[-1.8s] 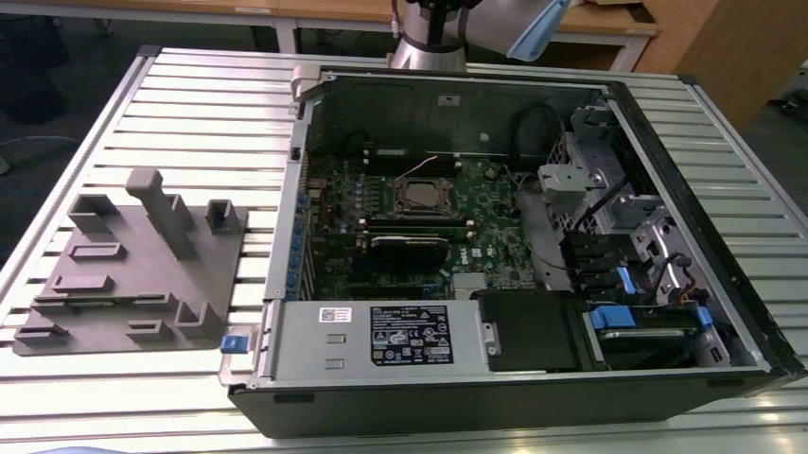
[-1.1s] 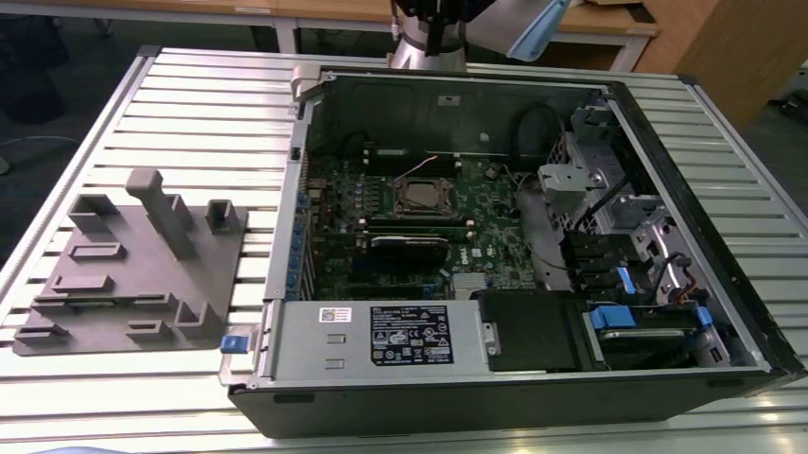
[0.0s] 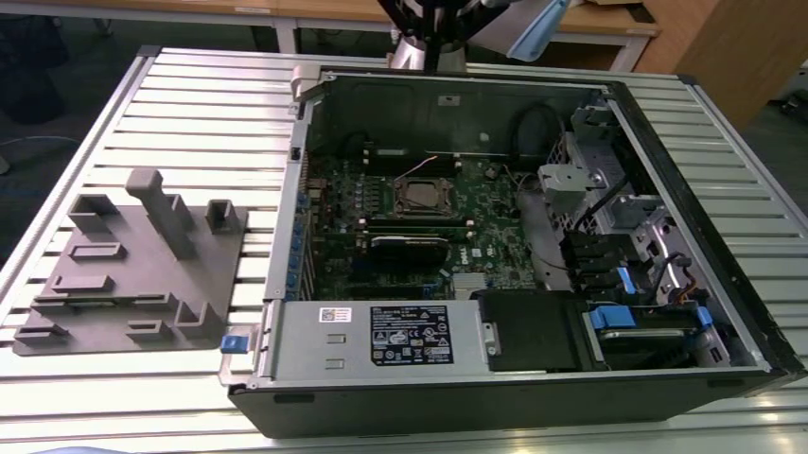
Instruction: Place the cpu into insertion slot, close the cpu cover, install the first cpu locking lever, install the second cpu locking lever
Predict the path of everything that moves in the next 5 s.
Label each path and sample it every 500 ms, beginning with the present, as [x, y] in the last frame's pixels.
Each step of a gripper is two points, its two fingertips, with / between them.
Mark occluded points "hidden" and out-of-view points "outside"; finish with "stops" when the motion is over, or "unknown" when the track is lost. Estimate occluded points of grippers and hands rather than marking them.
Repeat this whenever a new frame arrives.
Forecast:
gripper: [432, 65]/[431, 65] [430, 73]/[430, 73] [429, 80]/[429, 80] [429, 81]/[429, 81] [429, 84]/[428, 83] [428, 90]/[427, 90] [427, 97]/[426, 97] [426, 104]/[426, 104] [425, 111]/[425, 111] [424, 118]/[424, 118] [424, 124]/[423, 124]

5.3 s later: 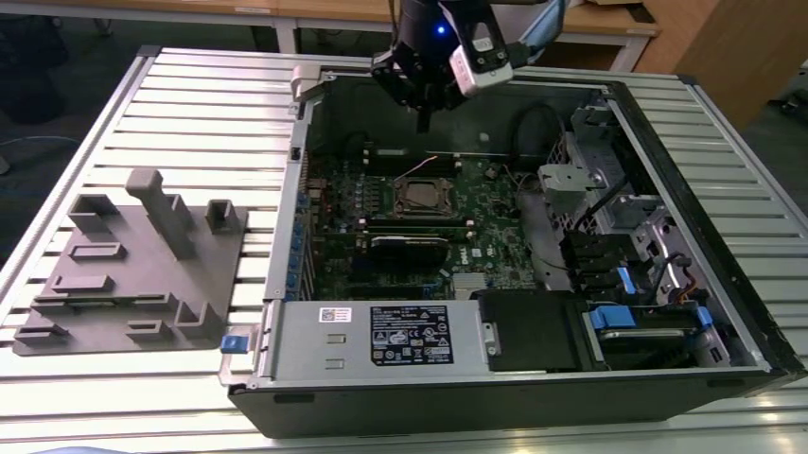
gripper: [424, 127]/[423, 127] [424, 131]/[423, 131] [423, 131]/[423, 131] [425, 131]/[425, 131] [432, 132]/[431, 132] [438, 132]/[437, 132] [440, 132]/[440, 132] stops

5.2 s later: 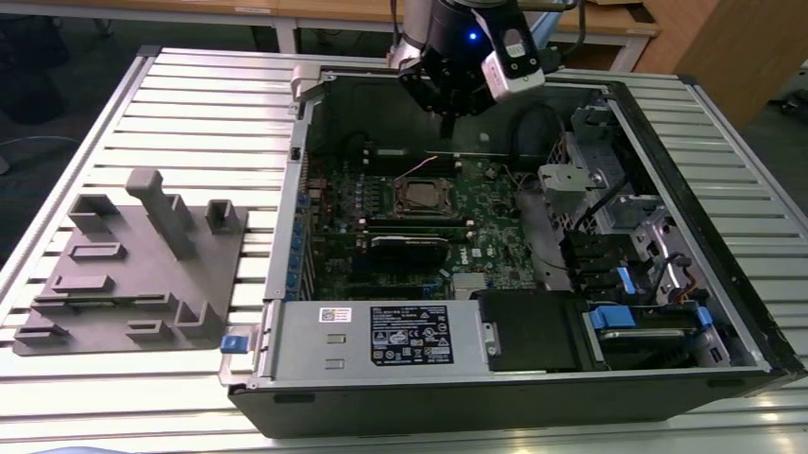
gripper: [446, 133]/[446, 133] [446, 134]/[446, 134] [446, 136]/[445, 136] [446, 137]/[445, 137] [445, 138]/[445, 138] [445, 138]/[445, 138] [442, 141]/[442, 141] [441, 146]/[440, 146] [441, 147]/[440, 147] [441, 147]/[440, 147] [431, 148]/[431, 148]

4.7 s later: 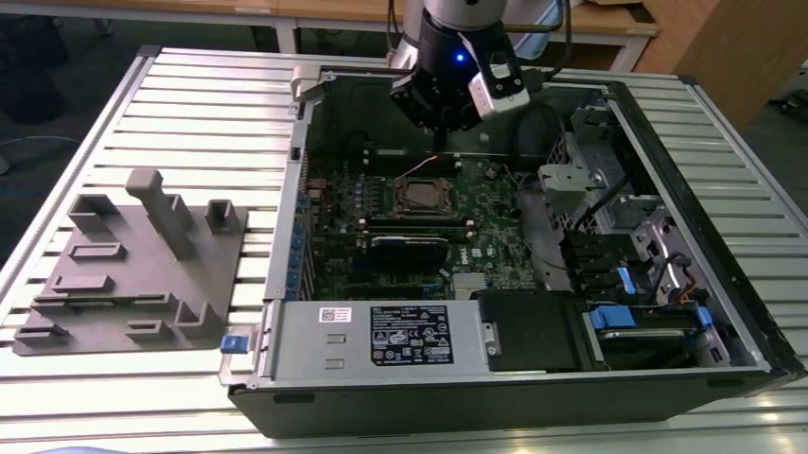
gripper: [439, 147]/[439, 147] [426, 149]/[425, 149] [422, 148]/[421, 148] [421, 147]/[421, 147] [420, 149]/[420, 149] [419, 148]/[419, 148] [418, 149]/[418, 149] [418, 149]/[417, 149] [418, 150]/[417, 149] [417, 154]/[417, 154] [417, 157]/[416, 157]

